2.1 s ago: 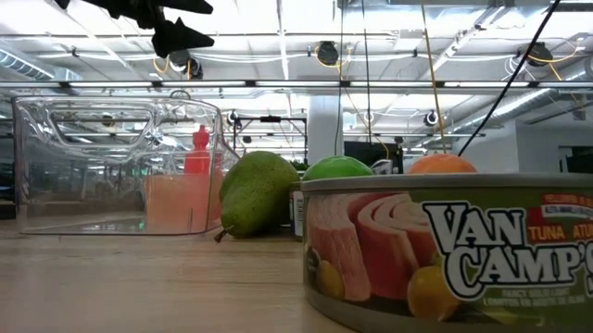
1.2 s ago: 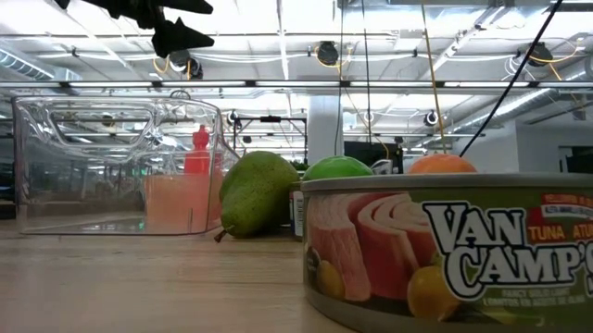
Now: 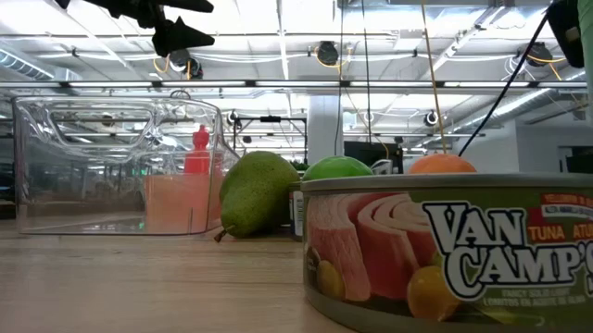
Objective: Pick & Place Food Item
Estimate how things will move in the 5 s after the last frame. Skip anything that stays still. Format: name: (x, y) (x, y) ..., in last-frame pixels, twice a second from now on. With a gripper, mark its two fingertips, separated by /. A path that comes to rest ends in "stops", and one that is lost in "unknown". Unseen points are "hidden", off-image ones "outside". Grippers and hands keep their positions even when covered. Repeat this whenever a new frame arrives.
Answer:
green squeeze bottle: (591, 42) hidden (591, 19) (525, 19) (458, 19) (396, 37) (348, 62) (350, 67) (349, 67) (354, 69) (356, 70)
robot's left gripper: (215, 43)/(213, 11) (215, 42)/(213, 11) (217, 39)/(214, 7) (220, 29)/outside (222, 33)/outside (237, 45)/(239, 10) (284, 15)/outside outside (345, 17)/outside (350, 22)/outside (346, 32)/(354, 1)
robot's right gripper: outside outside outside outside outside outside/(377, 16) (359, 36)/(358, 56) (359, 41)/(358, 60) (356, 37)/(354, 57) stops

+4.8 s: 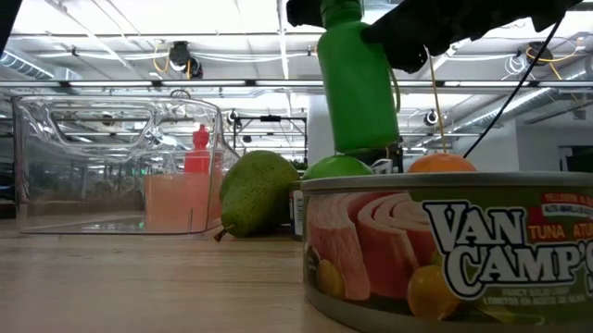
green squeeze bottle: (356, 70) (353, 72) (321, 82) (253, 101) (221, 122) (213, 144) (205, 166) stops
robot's left gripper: (347, 31)/outside (344, 30)/(349, 11) (291, 12)/outside (230, 50)/(240, 46) (218, 112)/(229, 109) (213, 134)/(225, 131) (213, 133)/(228, 130) (221, 87)/(235, 80) (173, 37)/(181, 21) (155, 74)/(159, 55) (160, 88)/(150, 65)
robot's right gripper: (357, 37)/(354, 58) (357, 37)/(354, 58) (360, 21)/(358, 45) (365, 14)/(361, 39) (366, 18)/(362, 44) (366, 19)/(362, 44) (366, 19)/(363, 45) (367, 21)/(363, 46) (394, 13)/(387, 42) outside/(401, 19) (427, 3)/(410, 39)

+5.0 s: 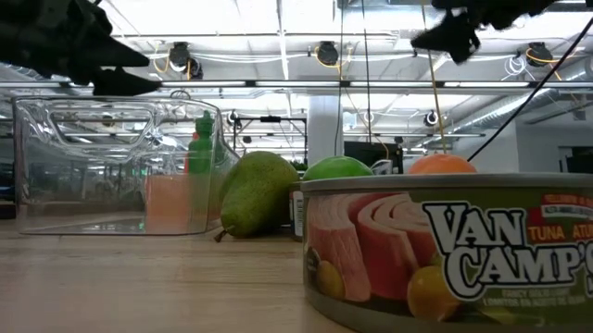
robot's right gripper: (427, 3)/(410, 39) (509, 132)/(506, 147) (523, 187)/(517, 181) (507, 197)/(507, 182) (515, 209)/(518, 192) (493, 175)/(499, 171) (447, 131)/(447, 132) (448, 141)/(435, 133) (477, 165)/(449, 157) (478, 182)/(448, 175) (475, 184)/(456, 178)

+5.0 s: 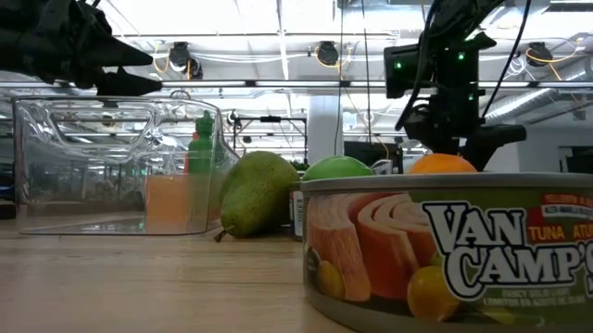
blue-labelled tin can: hidden (473, 189) (386, 107) (322, 50) (309, 31) (309, 22) (215, 58) (179, 143) (176, 171) (174, 193) (173, 203)
robot's left gripper: (163, 88)/(154, 63) (163, 89)/(154, 62) (172, 80)/(167, 53) (216, 64)/(207, 36) (287, 30)/(282, 7) (299, 14)/outside (215, 44)/(216, 52) (188, 129)/(178, 143) (184, 174)/(167, 189) (190, 170)/(162, 197) (214, 94)/(196, 89)
robot's right gripper: (475, 184)/(456, 178) (468, 176)/(455, 171) (384, 83)/(382, 87) (324, 16)/(326, 25) outside/(322, 1) outside outside outside outside outside outside

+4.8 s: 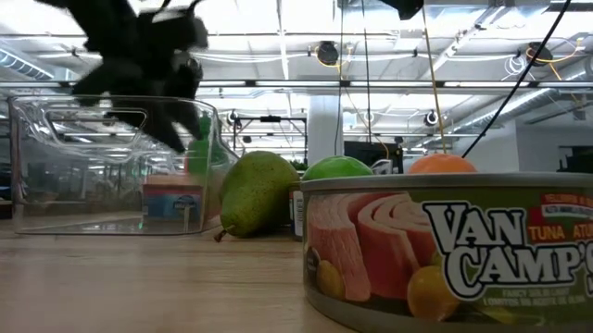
robot's left gripper: (203, 140)/(182, 153) (190, 62)/(173, 38) (168, 39)/(143, 12) (169, 39)/(144, 14) stops
robot's right gripper: outside outside/(371, 13) (503, 109)/(502, 130) (544, 178)/(538, 193) (530, 207)/(525, 205) (498, 198)/(494, 188) (511, 166)/(499, 169) (489, 174)/(477, 175) (494, 192)/(480, 182) (503, 194)/(489, 189) (494, 200)/(480, 184)

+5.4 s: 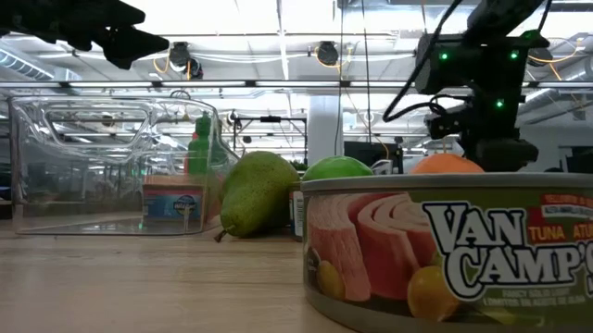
orange fruit: (447, 192) (429, 191) stops
silver tin can: hidden hidden (473, 197) (473, 196) (485, 192) (494, 189) (493, 190) (486, 190) stops
robot's left gripper: (169, 43)/(144, 18) (169, 43)/(144, 18) (169, 43)/(144, 18) (169, 44)/(144, 18) (169, 43)/(144, 18) (169, 42)/(145, 15) (181, 41)/(166, 6) (196, 59)/(185, 28) (197, 65)/(187, 36) stops
robot's right gripper: (497, 206)/(486, 190) (510, 205)/(499, 219) (509, 203)/(495, 212) (512, 200)/(496, 203) (513, 227)/(496, 216) (510, 228)/(497, 221) (507, 226)/(496, 223) (485, 222)/(479, 217) (474, 143)/(471, 155) (497, 149)/(480, 153) (494, 175)/(484, 174)

